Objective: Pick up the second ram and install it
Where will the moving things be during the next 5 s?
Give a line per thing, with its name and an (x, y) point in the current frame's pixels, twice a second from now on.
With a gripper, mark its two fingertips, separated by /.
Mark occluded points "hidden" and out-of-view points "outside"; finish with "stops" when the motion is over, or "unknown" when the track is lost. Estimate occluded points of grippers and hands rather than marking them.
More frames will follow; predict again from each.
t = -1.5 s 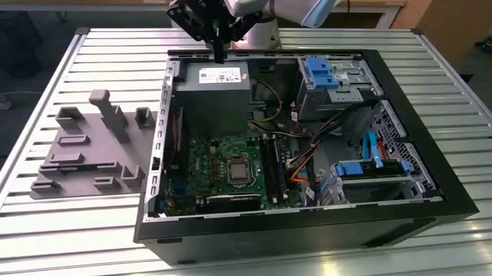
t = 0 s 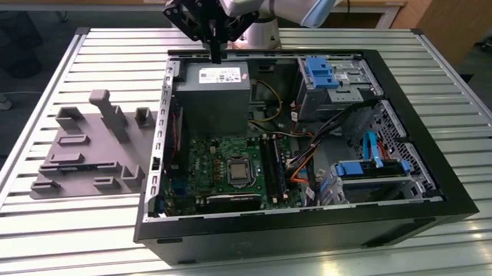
gripper: (216, 66)/(216, 66) (214, 66)/(214, 66) (213, 66)/(212, 66) (211, 66)/(211, 66) (209, 66)/(209, 66) (207, 66)/(207, 66) (205, 66)/(205, 66) (203, 66)/(203, 66) (201, 66)/(201, 66) stops

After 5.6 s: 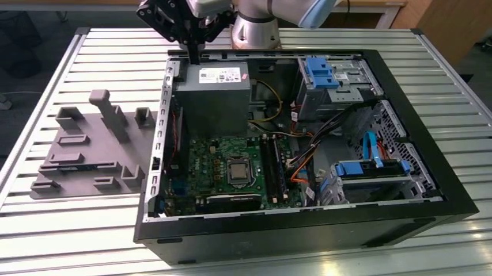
gripper: (196, 67)/(196, 67) (195, 67)/(195, 67) (193, 67)/(193, 67) (191, 67)/(191, 67) (189, 67)/(188, 67) (186, 68)/(186, 68) (186, 68)/(186, 68) (186, 68)/(186, 68) (184, 68)/(184, 68) (182, 68)/(182, 68) (180, 68)/(180, 68)

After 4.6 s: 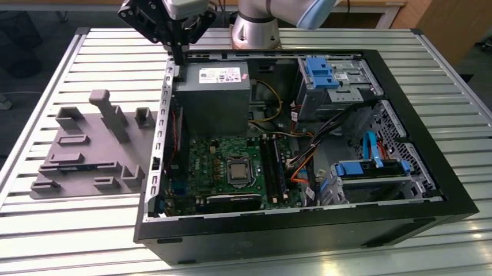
gripper: (182, 68)/(181, 68) (180, 68)/(179, 68) (178, 68)/(177, 68) (176, 68)/(175, 68) (173, 68)/(173, 68) (171, 69)/(170, 69) (168, 69)/(167, 69) (164, 69)/(164, 69) (161, 69)/(161, 69) (158, 69)/(158, 69) (155, 69)/(154, 69)

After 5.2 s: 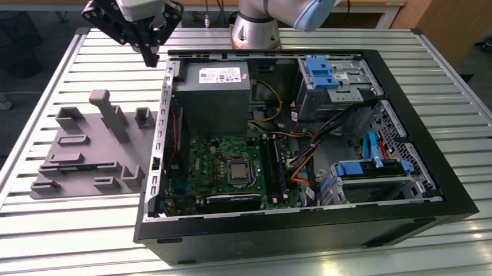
gripper: (153, 69)/(153, 69) (150, 70)/(150, 70) (145, 70)/(145, 70) (140, 71)/(139, 71) (135, 74)/(134, 74) (133, 74)/(133, 74) (133, 74)/(133, 74) (133, 75)/(132, 75) (130, 76)/(129, 76) (125, 77)/(125, 77) (121, 78)/(120, 78)

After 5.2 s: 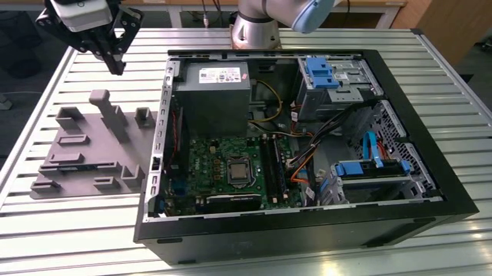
gripper: (120, 78)/(120, 78) (120, 78)/(120, 78) (119, 78)/(119, 78) (116, 78)/(116, 78) (113, 79)/(113, 79) (111, 80)/(110, 80) (106, 81)/(105, 81) (100, 81)/(100, 81) (97, 83)/(96, 83) (92, 86)/(91, 86) (84, 90)/(83, 90)

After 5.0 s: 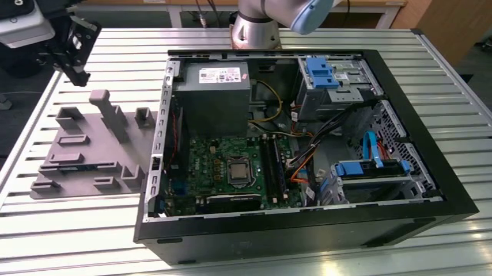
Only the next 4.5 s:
gripper: (84, 90)/(83, 90) (73, 92)/(73, 92) (62, 95)/(62, 95) (55, 100)/(55, 100) (50, 105)/(49, 105) (41, 108)/(41, 107) (35, 109)/(34, 109) stops

